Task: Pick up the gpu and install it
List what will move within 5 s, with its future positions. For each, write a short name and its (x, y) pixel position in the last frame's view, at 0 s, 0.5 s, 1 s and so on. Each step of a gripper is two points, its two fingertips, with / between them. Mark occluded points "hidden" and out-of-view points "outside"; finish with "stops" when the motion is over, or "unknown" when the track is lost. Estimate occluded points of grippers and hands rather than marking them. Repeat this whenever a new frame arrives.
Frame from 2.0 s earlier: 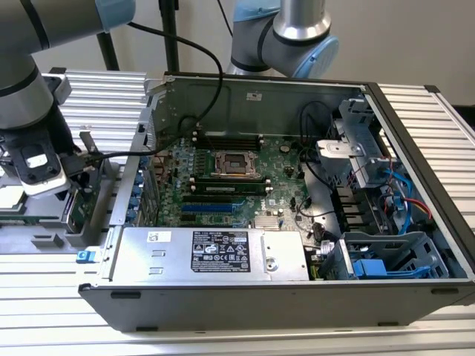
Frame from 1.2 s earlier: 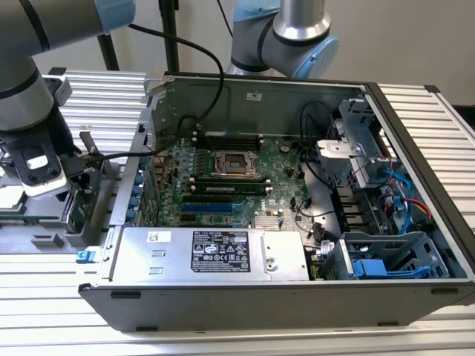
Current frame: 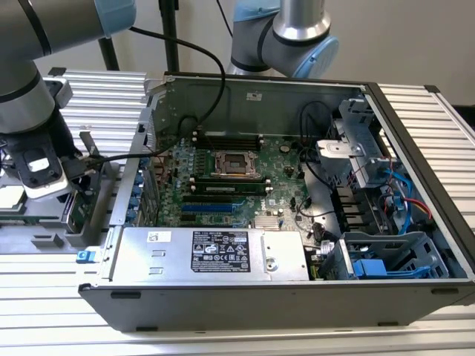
gripper: (99, 196)/(45, 193) (99, 196)/(45, 193) (99, 196)/(45, 194) (75, 200)/(75, 200) stops

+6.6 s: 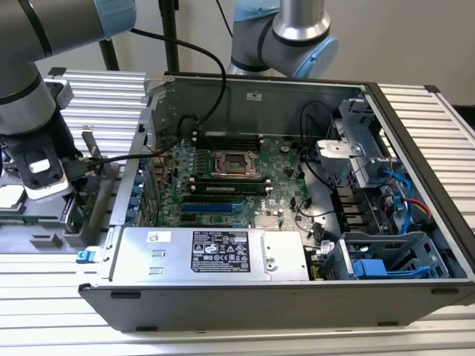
gripper: (75, 200)/(75, 200) (75, 200)/(75, 200) (74, 199)/(74, 199) (73, 197)/(73, 197) (73, 195)/(73, 195) stops

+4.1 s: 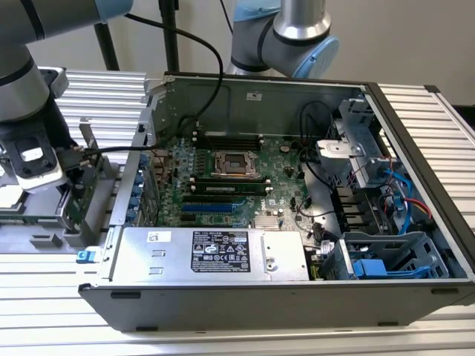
green graphics card: (79, 183) (79, 182) (78, 181) (77, 179) (77, 178) (76, 176) (75, 174) (74, 172) (73, 170) (72, 168) (71, 166)
gripper: (72, 193)/(72, 193) (71, 193)/(71, 193) (71, 192)/(71, 192) (70, 190)/(70, 190) (69, 188)/(69, 188) (68, 187)/(68, 187) (67, 185)/(67, 185) (66, 183)/(66, 183) (65, 181)/(65, 181) (64, 179)/(64, 179) (63, 177)/(63, 177)

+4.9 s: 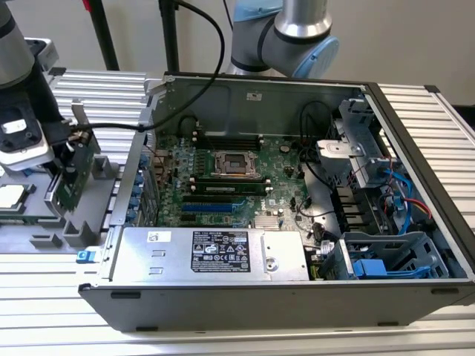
green graphics card: (71, 167) (71, 165) (70, 163) (70, 161) (69, 160) (68, 159) (67, 157) (67, 155) stops
gripper: (64, 178)/(64, 178) (63, 176)/(63, 176) (62, 174)/(62, 174) (61, 173)/(61, 173) (60, 171)/(60, 171) (60, 170)/(60, 170) (59, 168)/(59, 168) (58, 166)/(58, 166) (57, 164)/(57, 164) stops

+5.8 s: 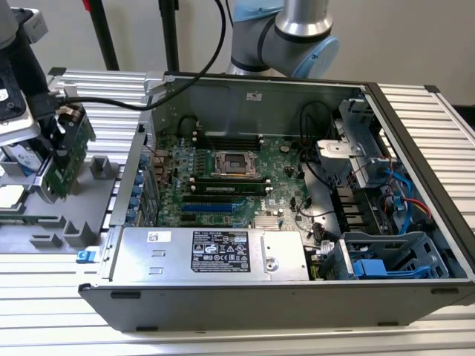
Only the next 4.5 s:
green graphics card: (65, 151) (64, 148) (63, 146) (62, 145) (61, 143) (61, 141) (60, 139) (60, 138) stops
gripper: (55, 162)/(55, 162) (55, 159)/(55, 159) (53, 157)/(53, 157) (52, 155)/(52, 155) (52, 154)/(52, 154) (51, 152)/(51, 152) (50, 150)/(50, 150) (49, 149)/(49, 149) stops

